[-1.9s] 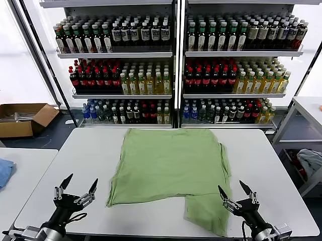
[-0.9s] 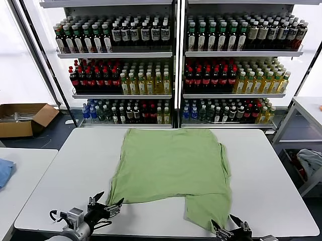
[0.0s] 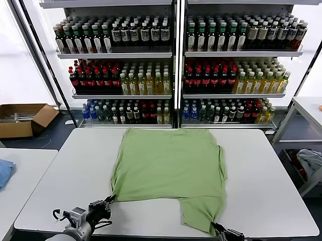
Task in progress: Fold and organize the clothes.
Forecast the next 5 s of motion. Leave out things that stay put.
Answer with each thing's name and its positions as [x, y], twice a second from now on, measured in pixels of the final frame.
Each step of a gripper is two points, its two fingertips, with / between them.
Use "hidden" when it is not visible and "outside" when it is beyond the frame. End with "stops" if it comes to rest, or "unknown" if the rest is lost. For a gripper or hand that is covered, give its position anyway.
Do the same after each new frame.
green polo shirt: [171, 172] [170, 174] [166, 181] [166, 173] [167, 165] [167, 164] [167, 164] [167, 164] [165, 165] [162, 170] [156, 182]
robot's left gripper: [113, 199]/[114, 200] [112, 197]/[113, 198] [103, 201]/[105, 202] [105, 181]/[107, 181] [110, 165]/[111, 165] [97, 166]/[108, 166] [97, 178]/[115, 179] [104, 181]/[112, 181] [106, 183]/[107, 183] [98, 184]/[99, 185] [86, 200]/[87, 200]
robot's right gripper: [210, 220]/[208, 221] [204, 224]/[203, 224] [205, 213]/[204, 214] [213, 175]/[212, 176] [212, 161]/[211, 161] [223, 167]/[211, 169] [227, 185]/[212, 188] [220, 188]/[215, 189] [217, 189]/[215, 189] [219, 197]/[218, 198] [218, 215]/[217, 216]

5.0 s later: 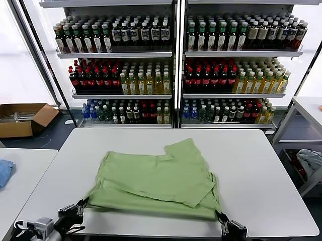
green polo shirt: [156, 182] [152, 192] [152, 193] [152, 193] [152, 193] [152, 193] [152, 192] [151, 192] [151, 194] [151, 203] [151, 205]
robot's left gripper: [86, 200]/[87, 200] [77, 211]/[81, 212] [71, 194]/[87, 198] [85, 168]/[102, 173] [92, 158]/[108, 162] [98, 160]/[110, 163] [106, 165]/[108, 166] [105, 161]/[106, 161] [102, 158]/[103, 158] [95, 177]/[96, 178] [79, 188]/[88, 191]
robot's right gripper: [218, 215]/[217, 216] [227, 210]/[218, 212] [230, 175]/[211, 180] [211, 148]/[195, 152] [200, 143]/[186, 147] [192, 148]/[182, 151] [184, 149]/[183, 150] [187, 145]/[186, 146] [198, 159]/[197, 159] [207, 186]/[206, 186] [236, 179]/[226, 179]

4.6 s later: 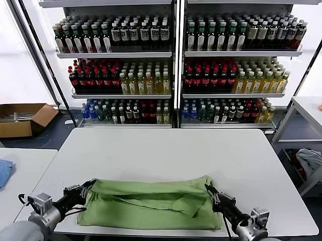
green polo shirt: [151, 205] [152, 205] [152, 206] [153, 206] [156, 206] [119, 199] [86, 192] [93, 196] [103, 200] [110, 202] [115, 203]
robot's left gripper: [94, 182]/[95, 183] [74, 186]/[86, 189] [70, 193]/[92, 192] [83, 205]/[100, 203] [95, 204]/[100, 204] [56, 183]/[58, 183] [25, 163]/[27, 163] [88, 175]/[89, 175] [124, 198]/[131, 198] [110, 183]/[129, 183] [82, 184]/[103, 184]
robot's right gripper: [209, 188]/[208, 189] [246, 177]/[233, 177] [269, 172]/[249, 171] [272, 168]/[253, 168] [270, 167]/[251, 167] [266, 166]/[247, 166] [264, 166]/[245, 166] [264, 167]/[245, 168] [263, 169]/[244, 169] [259, 169]/[240, 170] [259, 171]/[240, 172]

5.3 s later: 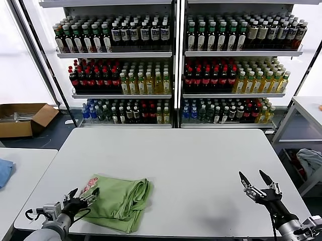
green polo shirt: [115, 203] [115, 203] [77, 191] [35, 181] [49, 183] [98, 186] [124, 187] [135, 190] [133, 191] [141, 191] [168, 190]
robot's left gripper: [78, 190]/[97, 189] [89, 192]/[96, 192] [70, 179]/[72, 179] outside/[0, 160] [57, 163]/[59, 163] [130, 173]/[132, 173] [147, 171]/[153, 170] [118, 160]/[136, 157] [98, 160]/[119, 156] [91, 161]/[113, 156] [93, 163]/[115, 158]
robot's right gripper: [258, 171]/[239, 172] [258, 170]/[239, 171] [258, 168]/[238, 169] [256, 167]/[237, 168] [256, 169]/[237, 170] [253, 171]/[233, 173] [237, 174]/[218, 177] [196, 187]/[178, 191] [163, 194]/[152, 199] [165, 191]/[163, 192] [202, 185]/[198, 187]

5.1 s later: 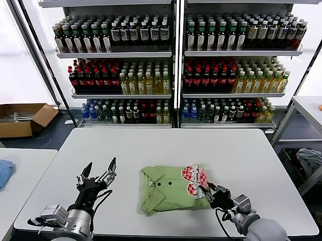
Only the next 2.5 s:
robot's left gripper: [93, 163]/[115, 159] [95, 165]/[117, 162] [94, 167]/[117, 164] [92, 163]/[115, 161] [81, 162]/[104, 161] [57, 159]/[81, 159]
robot's right gripper: [206, 183]/[200, 187] [199, 173]/[182, 180] [184, 176]/[167, 181] [205, 159]/[185, 163] [252, 162]/[231, 164] [277, 168]/[253, 169]

